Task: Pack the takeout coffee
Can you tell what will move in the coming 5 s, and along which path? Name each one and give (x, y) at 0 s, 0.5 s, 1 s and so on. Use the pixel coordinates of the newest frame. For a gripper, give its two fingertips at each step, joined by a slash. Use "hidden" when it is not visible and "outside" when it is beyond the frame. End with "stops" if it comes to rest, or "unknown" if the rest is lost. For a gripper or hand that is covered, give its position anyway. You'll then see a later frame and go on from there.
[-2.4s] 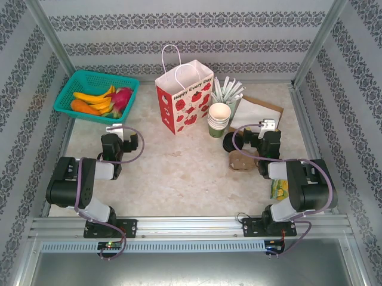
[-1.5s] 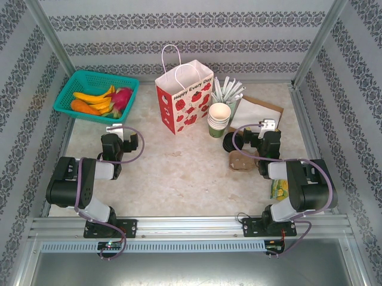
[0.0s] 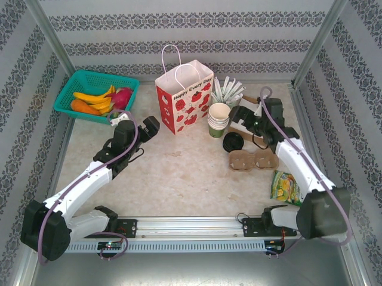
green paper cup: (219, 115) (219, 115) (219, 115) (219, 113) (220, 111) (220, 107) (218, 112) (208, 128) (196, 142) (193, 143) (192, 143)
robot's left gripper: (139, 132)/(155, 121) (140, 137)/(156, 126) (141, 138)/(157, 128) (139, 138)/(156, 128) (139, 139)/(155, 129) (138, 136)/(156, 126) (144, 131)/(161, 122) (149, 129)/(166, 120) (154, 131)/(172, 121) (156, 134)/(173, 125) (158, 137)/(174, 127)
robot's right gripper: (232, 113)/(248, 122) (227, 110)/(242, 115) (227, 111)/(235, 112) (228, 111)/(232, 112) (230, 109)/(231, 109) (233, 103)/(233, 103) (231, 109)/(231, 109) (221, 121)/(221, 121) (206, 136)/(207, 136) (202, 140)/(203, 140) (202, 137)/(202, 137)

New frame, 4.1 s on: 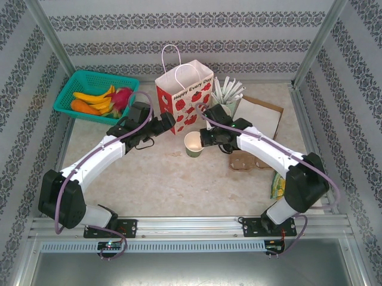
black cup lid: (233, 141) (233, 141) (233, 141) (233, 141) (233, 141) (233, 141) (233, 141) (233, 141) (235, 140) (237, 138) (237, 130)
robot's left gripper: (155, 131)/(172, 121) (156, 135)/(173, 125) (158, 137)/(174, 127) (159, 135)/(175, 126) (160, 136)/(176, 126) (163, 142)/(180, 134) (162, 138)/(180, 130) (161, 139)/(179, 131) (161, 139)/(179, 131) (161, 139)/(180, 131) (166, 133)/(185, 129)
robot's right gripper: (205, 138)/(205, 138) (202, 140)/(203, 140) (202, 137)/(202, 137) (198, 135)/(206, 134) (224, 129)/(243, 132) (235, 139)/(252, 143) (236, 139)/(247, 141) (240, 145)/(245, 146) (242, 142)/(245, 143) (245, 140)/(248, 141) (247, 132)/(250, 133)

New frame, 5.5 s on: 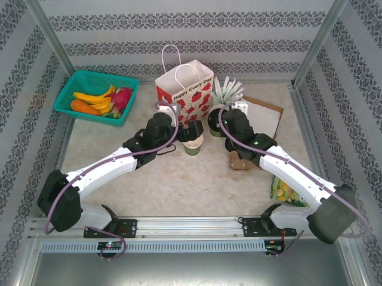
black cup lid: (217, 119) (206, 107) (204, 106) (203, 106) (202, 105) (200, 104) (198, 103) (198, 102) (200, 102) (207, 98) (212, 96)
robot's left gripper: (183, 124)/(201, 124) (187, 116)/(203, 115) (200, 111)/(204, 111) (200, 112)/(203, 112) (198, 110)/(201, 111) (193, 105)/(196, 107) (195, 100)/(197, 103) (191, 97)/(194, 100) (191, 98)/(194, 101) (177, 93)/(197, 112) (153, 103)/(175, 107)
robot's right gripper: (229, 120)/(231, 120) (217, 109)/(219, 109) (214, 108)/(216, 108) (211, 108)/(217, 109) (207, 99)/(227, 104) (206, 95)/(217, 109) (200, 87)/(200, 106) (203, 92)/(202, 101) (204, 95)/(203, 97) (210, 93)/(209, 95) (214, 90)/(214, 91)

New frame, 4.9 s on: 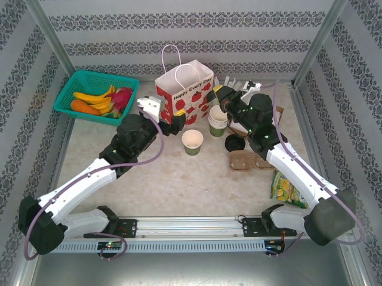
black cup lid: (213, 95) (206, 97) (200, 99) (191, 103) (183, 107) (179, 107) (177, 106) (177, 107) (177, 112) (178, 127) (186, 133)
robot's left gripper: (160, 100)/(183, 110) (144, 111)/(159, 103) (161, 116)/(170, 109) (170, 111)/(174, 107) (172, 108)/(173, 106) (172, 107)/(173, 107) (173, 108)/(174, 108) (173, 108)/(173, 108) (170, 113)/(170, 113) (169, 129)/(169, 129) (181, 134)/(181, 134)
robot's right gripper: (215, 89)/(215, 90) (207, 85)/(208, 86) (199, 98)/(200, 98) (190, 112)/(190, 111) (182, 113)/(182, 112) (179, 111)/(179, 110) (177, 111)/(178, 110) (177, 111)/(178, 109) (191, 106)/(203, 101) (205, 124)/(222, 129) (209, 131)/(223, 141)

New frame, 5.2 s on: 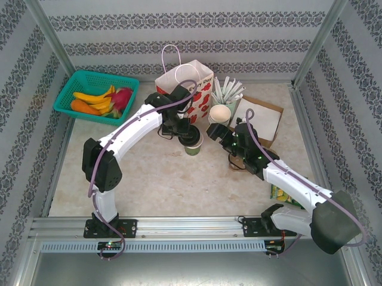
robot's right gripper: (210, 129)/(223, 139) (206, 122)/(218, 135) (198, 124)/(210, 136) (195, 125)/(207, 137) (195, 125)/(207, 136) (195, 124)/(206, 135) (195, 124)/(207, 136) (194, 124)/(206, 136) (194, 125)/(206, 136) (196, 127)/(206, 137) (204, 139)/(208, 142)

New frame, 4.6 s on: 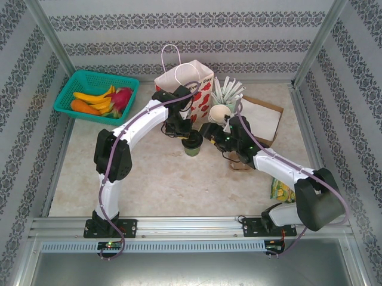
green paper cup: (192, 144) (192, 144) (192, 143) (192, 143) (191, 143) (190, 144) (190, 144) (190, 150) (189, 154) stops
black cup lid: (192, 139) (192, 139) (192, 139) (192, 138) (191, 139) (190, 139) (190, 139) (190, 145) (189, 151) stops
robot's left gripper: (185, 138)/(185, 138) (185, 138)/(185, 138) (185, 138)/(185, 138) (185, 138)/(185, 138) (183, 138)/(183, 138) (182, 140)/(182, 140) (183, 138)/(183, 138) (183, 143)/(183, 144) (183, 147)/(183, 147) stops
robot's right gripper: (200, 130)/(209, 138) (203, 139)/(207, 142) (201, 137)/(203, 139) (201, 138)/(202, 139) (199, 139)/(200, 140) (199, 138)/(201, 139) (199, 140)/(203, 141) (206, 140)/(214, 143) (202, 149)/(208, 152) (198, 149)/(204, 152) (196, 148)/(200, 150)

